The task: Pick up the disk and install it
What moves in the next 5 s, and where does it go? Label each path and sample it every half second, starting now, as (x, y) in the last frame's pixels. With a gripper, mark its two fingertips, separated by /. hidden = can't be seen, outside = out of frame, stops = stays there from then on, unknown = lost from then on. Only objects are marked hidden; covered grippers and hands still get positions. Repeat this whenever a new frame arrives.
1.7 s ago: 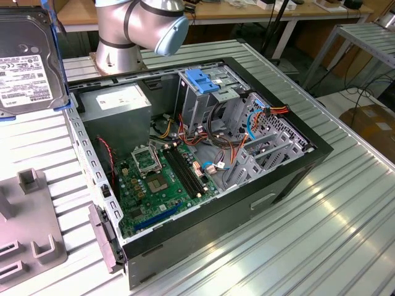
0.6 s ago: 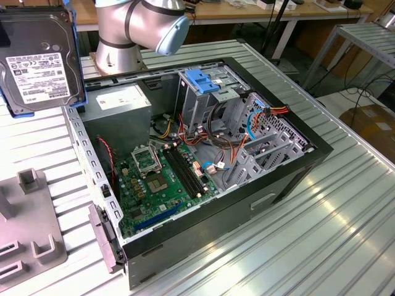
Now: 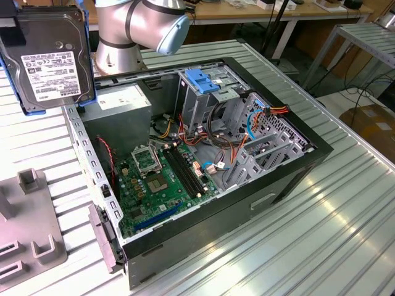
hard disk in blue caddy: (47, 60) (54, 60) (59, 59) (60, 59) (61, 60) (67, 61) (80, 61) (93, 61) (105, 62) (121, 60) (135, 58)
gripper: (19, 38)/(22, 49) (27, 38)/(31, 48) (34, 37)/(38, 47) (34, 37)/(38, 47) (35, 38)/(39, 48) (36, 42)/(40, 53) (44, 44)/(49, 55) (63, 42)/(68, 53) (83, 41)/(88, 51) (101, 39)/(107, 49) (117, 38)/(124, 47)

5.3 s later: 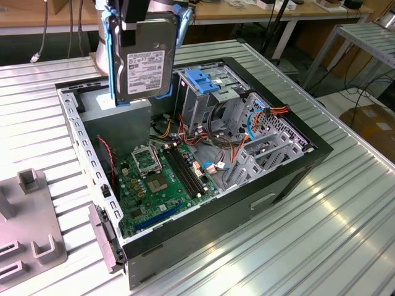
hard disk in blue caddy: (143, 57) (147, 58) (153, 60) (160, 62) (167, 65) (168, 66) (168, 66) (170, 67) (172, 70) (177, 76) (183, 84)
gripper: (125, 37)/(132, 46) (130, 37)/(137, 47) (133, 41)/(141, 50) (143, 45)/(150, 55) (148, 46)/(156, 55) (150, 46)/(158, 55) (151, 46)/(158, 55) (152, 47)/(160, 56) (155, 50)/(163, 60) (159, 56)/(168, 66) (166, 65)/(175, 76)

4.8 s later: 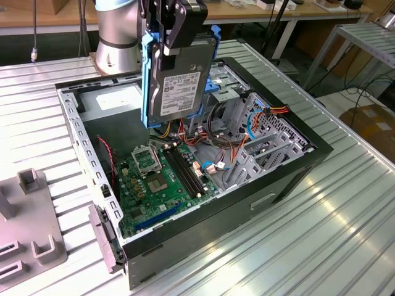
hard disk in blue caddy: (180, 80) (187, 90) (195, 100) (202, 110) (209, 120) (216, 130) (226, 130) (236, 127) (245, 124) (255, 121) (264, 118)
gripper: (163, 61)/(172, 71) (170, 70)/(179, 81) (178, 79)/(188, 91) (185, 89)/(196, 101) (193, 99)/(204, 112) (201, 110)/(213, 124) (211, 115)/(224, 129) (220, 111)/(233, 125) (234, 105)/(247, 118) (248, 98)/(260, 110) (261, 94)/(273, 105)

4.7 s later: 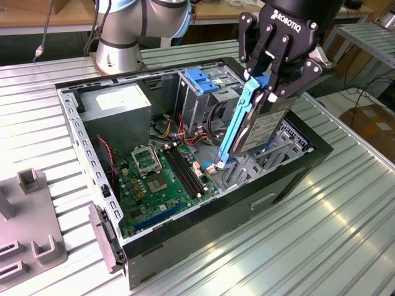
hard disk in blue caddy: (259, 120) (267, 117) (276, 113) (284, 110) (283, 112) (281, 114) (278, 118) (277, 121) (275, 123) (273, 127) (270, 131)
gripper: (252, 97)/(264, 109) (266, 92)/(279, 103) (278, 88)/(290, 98) (280, 89)/(291, 99) (278, 92)/(290, 102) (278, 93)/(289, 103) (276, 97)/(287, 107) (274, 100)/(285, 110) (272, 104)/(283, 114) (269, 109)/(280, 119) (268, 113)/(278, 123)

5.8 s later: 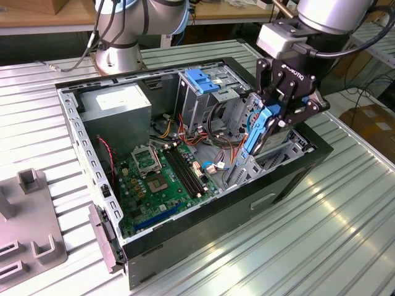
hard disk in blue caddy: (267, 136) (265, 141) (263, 144) (261, 148) (255, 158) stops
gripper: (265, 120)/(274, 129) (263, 124)/(272, 133) (260, 130)/(269, 140) (260, 131)/(269, 140) (258, 128)/(272, 143) (260, 131)/(269, 141) (264, 136)/(265, 136) stops

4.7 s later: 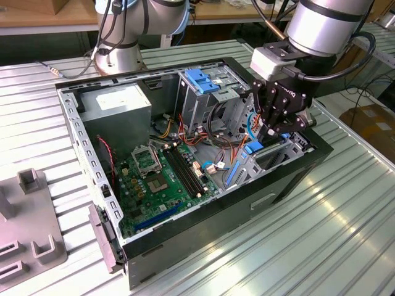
gripper: (265, 137)/(266, 137) (274, 133)/(274, 133) (277, 131)/(278, 132) (280, 130)/(280, 130) (283, 129)/(283, 129) (286, 127)/(286, 127) (287, 126)/(287, 126) stops

